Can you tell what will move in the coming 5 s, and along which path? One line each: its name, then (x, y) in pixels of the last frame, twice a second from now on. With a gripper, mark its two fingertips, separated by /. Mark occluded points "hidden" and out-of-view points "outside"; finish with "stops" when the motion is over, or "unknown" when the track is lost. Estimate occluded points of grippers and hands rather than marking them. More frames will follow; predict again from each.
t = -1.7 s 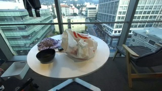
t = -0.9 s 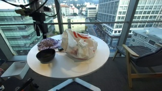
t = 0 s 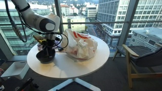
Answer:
black bowl: (46, 56) (46, 56) (44, 57) (42, 56) (46, 52) (50, 50) (54, 47) (58, 46) (64, 47) (69, 48) (72, 49)
gripper: (49, 59)/(45, 54) (48, 63)/(43, 58) (48, 64)/(44, 62) (46, 62)/(46, 61) (47, 58)/(47, 57) (50, 54)/(50, 54) (50, 50)/(50, 49) (57, 50)/(57, 50) (62, 53)/(62, 52) (68, 56)/(68, 55) (71, 52)/(71, 52)

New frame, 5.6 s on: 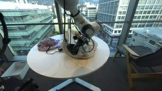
gripper: (72, 53)/(72, 52) (75, 53)/(75, 52) (71, 54)/(71, 50) (67, 44)/(65, 43) (54, 43)/(50, 42) (47, 47)/(42, 46) (46, 49)/(42, 48) (51, 52)/(47, 49) (58, 50)/(55, 47) (63, 50)/(60, 48) (64, 50)/(62, 48)

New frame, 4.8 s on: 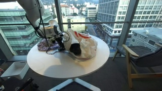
black rectangular block: (63, 49) (62, 48) (53, 43) (48, 35) (58, 41) (67, 47) (71, 48) (75, 50) stops
gripper: (64, 50)/(61, 48) (63, 49)/(62, 48) (51, 45)/(49, 44) (47, 36)/(46, 35) (60, 42)/(59, 41) (67, 49)/(66, 47) (71, 46)/(70, 44) (75, 47)/(72, 44) (66, 42)/(64, 40) (58, 35)/(55, 35) (48, 38)/(44, 37)

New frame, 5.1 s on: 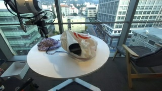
purple checkered hat: (49, 44) (49, 44) (49, 44) (49, 45) (49, 45) (49, 46) (50, 48) (52, 51) (54, 52) stops
dark sunglasses: (49, 49) (49, 49) (49, 49) (49, 49) (48, 49) (47, 50) (50, 52) (55, 56) (56, 58) stops
gripper: (47, 38)/(43, 37) (47, 43)/(43, 41) (49, 45)/(48, 42) (53, 48)/(52, 45) (50, 50)/(50, 46) (50, 49)/(50, 47) (52, 51)/(52, 51) (61, 56)/(61, 55) (60, 55)/(59, 54) (58, 55)/(56, 54) (57, 57)/(56, 54)

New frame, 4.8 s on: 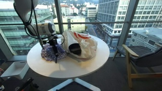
dark sunglasses: (56, 58) (56, 58) (56, 56) (55, 54) (53, 51) (50, 54) (47, 60) (47, 60) (47, 59) (47, 58) (47, 56)
gripper: (57, 57)/(56, 54) (58, 57)/(56, 55) (58, 57)/(57, 56) (56, 52)/(55, 51) (54, 48)/(54, 48) (51, 51)/(50, 50) (51, 47)/(48, 46) (49, 49)/(45, 47) (53, 55)/(49, 52) (51, 54)/(49, 53) (52, 47)/(51, 47)

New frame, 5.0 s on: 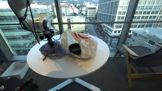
purple checkered hat: (52, 50) (53, 47) (52, 44) (52, 40) (51, 34) (52, 28) (55, 19) (59, 9) (65, 3) (66, 6) (64, 17)
dark sunglasses: (47, 56) (50, 56) (50, 56) (51, 54) stops
gripper: (52, 47)/(51, 47) (53, 43)/(53, 42) (53, 40)/(52, 39) (52, 36)/(52, 35) (51, 31)/(51, 31) (52, 23)/(51, 22) (55, 12)/(54, 11) outside outside outside (64, 5)/(64, 4)

